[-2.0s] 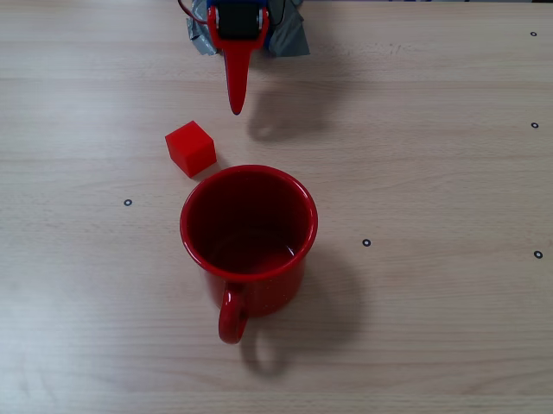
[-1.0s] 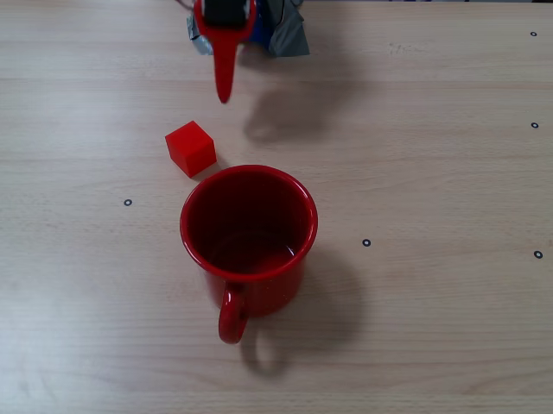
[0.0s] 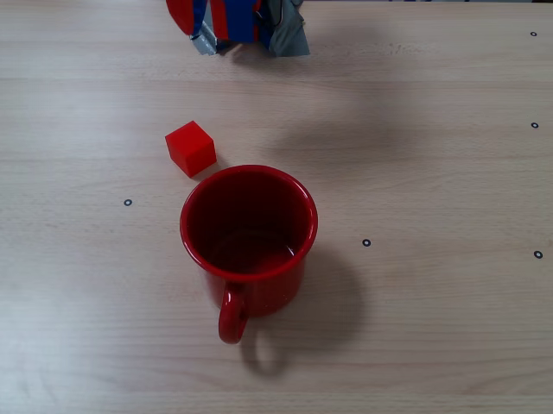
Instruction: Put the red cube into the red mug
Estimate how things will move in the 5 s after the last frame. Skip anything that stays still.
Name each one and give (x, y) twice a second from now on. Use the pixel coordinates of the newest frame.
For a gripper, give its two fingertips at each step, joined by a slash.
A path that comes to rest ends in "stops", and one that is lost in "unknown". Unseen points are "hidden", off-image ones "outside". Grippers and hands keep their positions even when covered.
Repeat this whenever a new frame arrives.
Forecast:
red cube: (191, 149) (191, 149) (191, 149) (191, 149) (191, 149) (191, 149) (191, 149) (191, 149) (192, 150) (188, 147) (177, 120)
red and blue gripper: (188, 34)/(194, 35) (185, 46)/(192, 46) (184, 75)/(191, 74) (128, 107)/(196, 81) (128, 138)/(206, 99) (140, 162)/(212, 116) (146, 179)/(214, 130) (155, 184)/(215, 139) (173, 180)/(214, 145) (176, 170)/(207, 141) (166, 144)/(195, 114)

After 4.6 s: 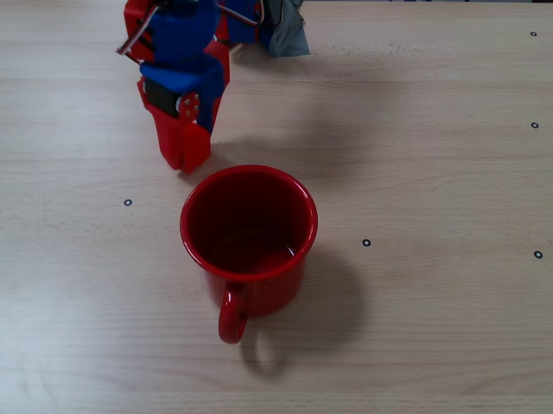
red cube: (187, 146) (174, 113) (166, 44) (194, 14) (264, 98) (263, 182) (267, 206) (271, 226) (275, 247) stops
red and blue gripper: (175, 168)/(206, 140) (164, 137)/(193, 107) (159, 70)/(183, 40) (191, 44)/(206, 11) (269, 133)/(268, 91) (267, 212)/(266, 169) (262, 233)/(261, 197) (256, 249)/(256, 221) (251, 266)/(251, 246) (223, 142)/(228, 136) (208, 21)/(212, 21)

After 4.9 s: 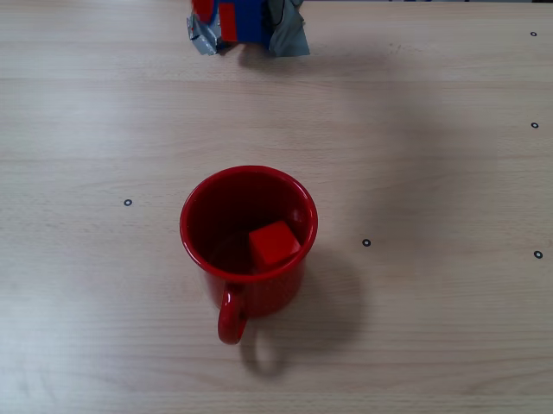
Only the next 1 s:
red and blue gripper: (205, 21)/(209, 21) (226, 20)/(228, 26) (239, 83)/(240, 87)

